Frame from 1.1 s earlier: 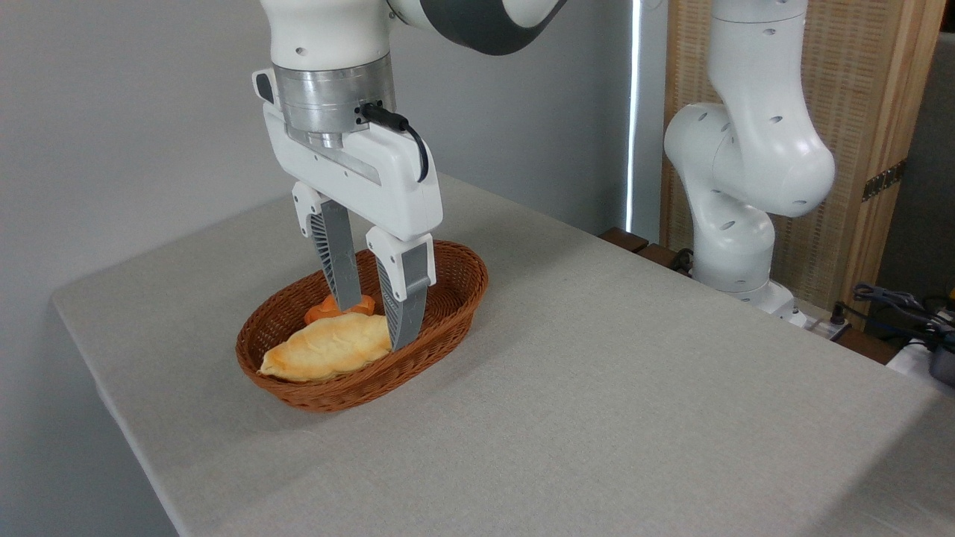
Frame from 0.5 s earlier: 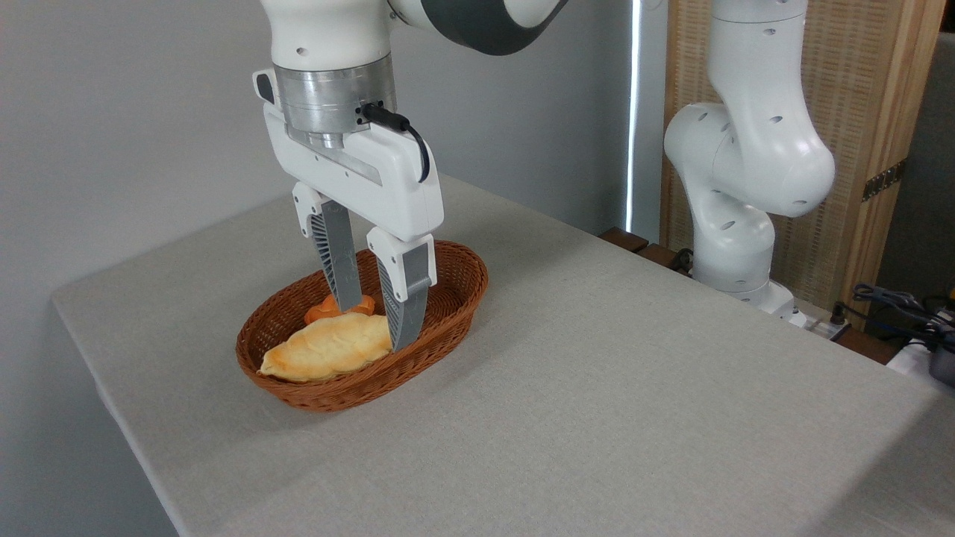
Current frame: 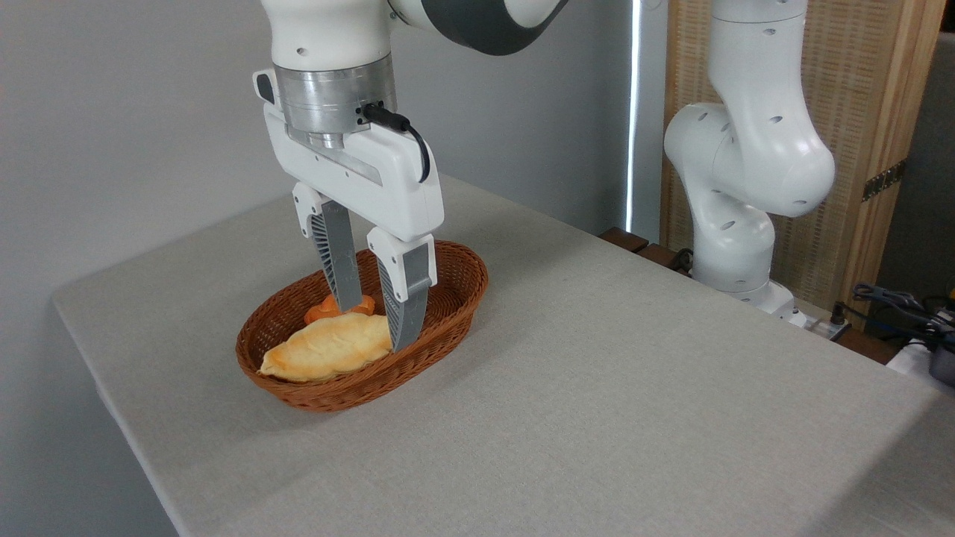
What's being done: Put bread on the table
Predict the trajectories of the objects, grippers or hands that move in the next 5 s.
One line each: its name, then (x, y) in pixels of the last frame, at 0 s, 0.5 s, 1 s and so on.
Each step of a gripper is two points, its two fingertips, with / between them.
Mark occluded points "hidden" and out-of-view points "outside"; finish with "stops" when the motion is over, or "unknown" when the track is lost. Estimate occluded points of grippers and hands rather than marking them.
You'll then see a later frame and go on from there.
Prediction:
long golden bread loaf: (334, 348) (334, 348) (334, 348) (334, 348) (333, 348) (331, 349) (331, 349) (330, 349) (330, 349) (329, 348) (331, 326)
robot gripper: (401, 349)/(349, 307) (394, 347)/(345, 306) (374, 344)/(336, 305) (365, 349)/(335, 311) (365, 354)/(339, 318) (358, 352)/(338, 319) (355, 354)/(336, 321) (353, 364)/(333, 328) (346, 357)/(334, 333) (341, 353)/(332, 335) (344, 327)/(335, 313)

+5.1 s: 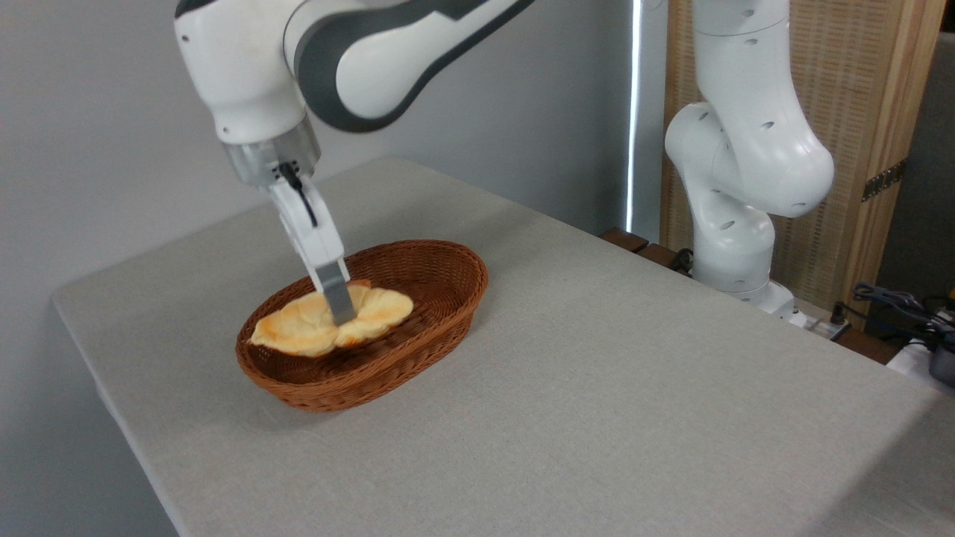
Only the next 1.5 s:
long golden bread loaf: (331, 321) (373, 340) (415, 403) (450, 461)
small orange bread roll: (337, 301) hidden (387, 351) (388, 361)
robot gripper: (345, 321)/(336, 307) (391, 339)/(373, 324) (429, 380)/(401, 357) (441, 393)/(404, 363)

